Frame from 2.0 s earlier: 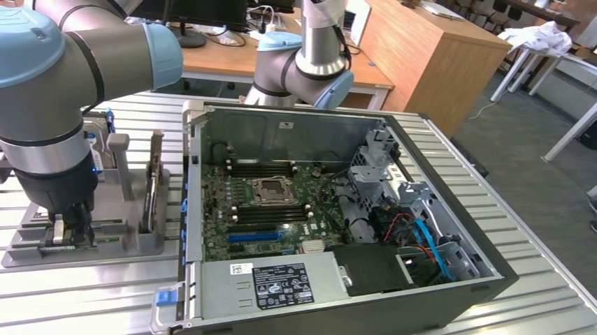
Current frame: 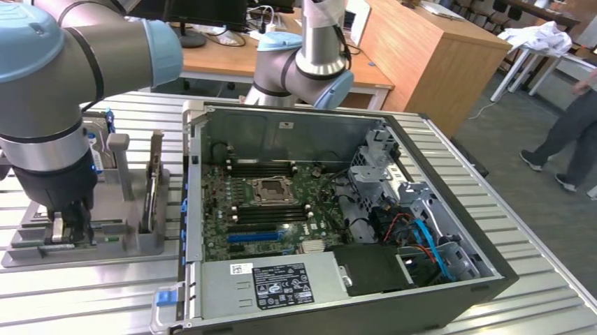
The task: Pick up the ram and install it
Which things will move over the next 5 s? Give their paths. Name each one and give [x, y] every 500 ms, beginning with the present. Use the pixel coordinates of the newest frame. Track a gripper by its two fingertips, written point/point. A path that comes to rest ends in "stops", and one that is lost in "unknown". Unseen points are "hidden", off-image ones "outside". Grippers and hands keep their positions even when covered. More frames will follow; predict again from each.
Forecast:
green RAM stick: [66, 246] [64, 241] [61, 235] [57, 229] [54, 223] [52, 216] [49, 209] [46, 201] [43, 193] [40, 185] [37, 177]
black robot gripper: [82, 245]/[83, 241] [81, 241]/[82, 237] [79, 235]/[80, 231] [76, 228]/[77, 224] [73, 221]/[74, 218] [70, 215]/[71, 211] [68, 208]/[68, 204] [65, 200]/[66, 196] [62, 191]/[63, 188] [58, 183]/[60, 179] [56, 176]/[58, 172]

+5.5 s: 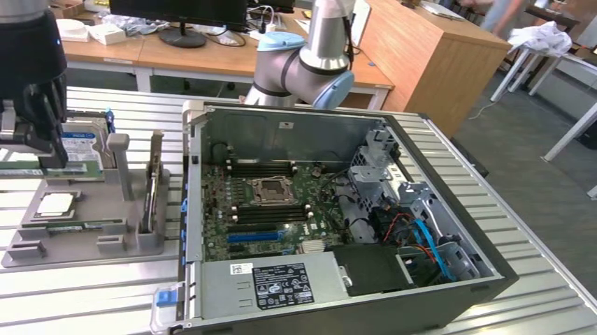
green RAM stick: [35, 170] [32, 163] [29, 156] [26, 149] [26, 147] [27, 145] [27, 143] [30, 143] [38, 143] [46, 143] [54, 143]
black robot gripper: [53, 168]/[55, 165] [50, 161]/[52, 157] [47, 154]/[49, 150] [45, 147]/[47, 143] [46, 145]/[47, 141] [46, 143]/[48, 140] [47, 142]/[49, 138] [51, 141]/[53, 137] [58, 141]/[60, 138] [67, 141]/[68, 138] [75, 141]/[77, 138]

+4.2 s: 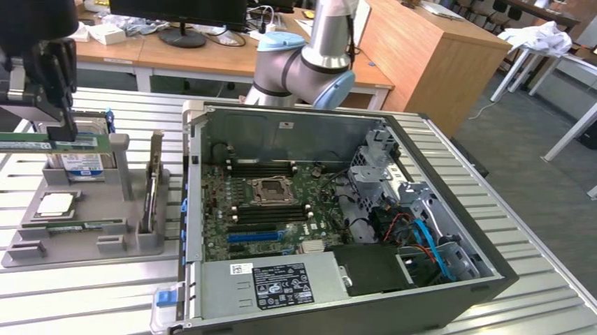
green RAM stick: [41, 143] [49, 143] [57, 143] [64, 143] [72, 144] [81, 144] [91, 144] [101, 144] [112, 145] [122, 145] [133, 145]
black robot gripper: [62, 141]/[63, 138] [70, 141]/[72, 138] [78, 141]/[80, 138] [86, 141]/[88, 138] [95, 142]/[97, 138] [104, 142]/[106, 139] [114, 142]/[116, 139] [124, 143]/[125, 139] [134, 143]/[135, 139] [144, 143]/[145, 140] [155, 143]/[156, 140]

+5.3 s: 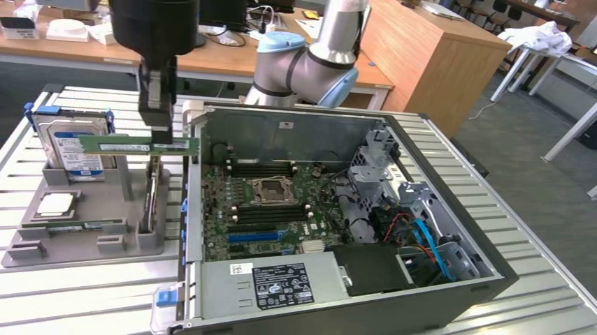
green RAM stick: [140, 145] [150, 146] [161, 146] [173, 146] [185, 147] [197, 147] [209, 147] [220, 148] [232, 148] [242, 148] [252, 148]
black robot gripper: [162, 143]/[163, 140] [174, 144]/[175, 140] [186, 144]/[186, 141] [197, 145]/[198, 141] [208, 145]/[209, 141] [220, 145]/[221, 141] [231, 145]/[232, 142] [242, 146]/[242, 142] [253, 146]/[253, 142] [263, 147]/[263, 143] [274, 147]/[274, 143]

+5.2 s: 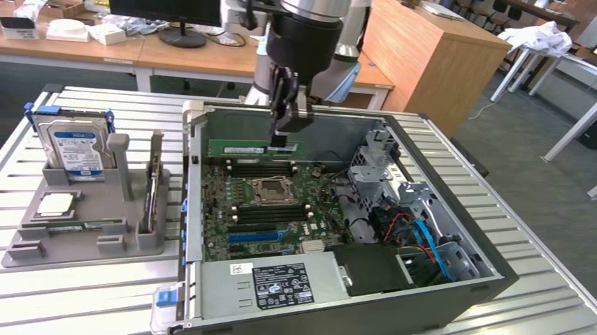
green RAM stick: [257, 148] [267, 149] [276, 149] [285, 149] [289, 150] [293, 150] stops
black robot gripper: [278, 147]/[278, 143] [289, 147]/[289, 143] [298, 147]/[298, 144] [306, 148]/[306, 144] [311, 148]/[311, 144] [314, 148]/[314, 144] stops

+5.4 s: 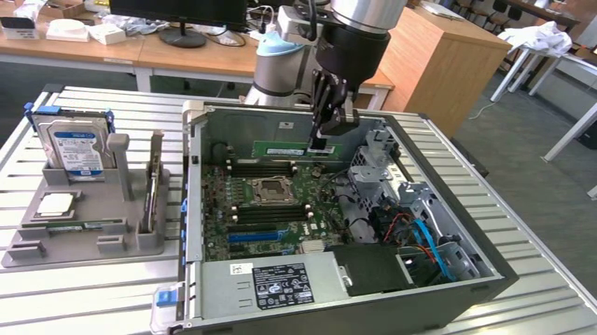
green RAM stick: [297, 150] [296, 152] [296, 153] [295, 155] [295, 157] [294, 160] [293, 162] [293, 165] [292, 166] stops
black robot gripper: [318, 149]/[318, 145] [317, 151]/[317, 147] [317, 153]/[317, 149] [316, 154]/[316, 151] [315, 156]/[315, 153] [315, 158]/[315, 155] [314, 161]/[314, 157] [313, 163]/[313, 159] [312, 165]/[312, 161] stops

